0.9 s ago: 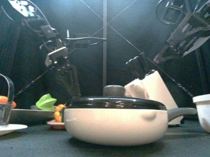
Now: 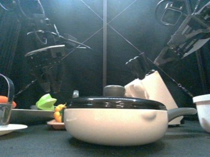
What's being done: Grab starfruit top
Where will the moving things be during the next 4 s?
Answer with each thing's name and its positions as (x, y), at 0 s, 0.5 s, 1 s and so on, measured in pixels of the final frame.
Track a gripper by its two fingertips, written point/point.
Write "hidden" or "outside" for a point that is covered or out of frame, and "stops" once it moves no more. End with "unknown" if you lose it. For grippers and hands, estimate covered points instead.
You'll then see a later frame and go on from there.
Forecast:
left gripper: (47, 92)/(56, 93) (44, 97)/(53, 98) (42, 102)/(49, 104) (40, 106)/(47, 108) (41, 104)/(47, 106) (44, 101)/(50, 102) (57, 96)/(66, 98) (70, 100)/(79, 101) (75, 110)/(84, 110)

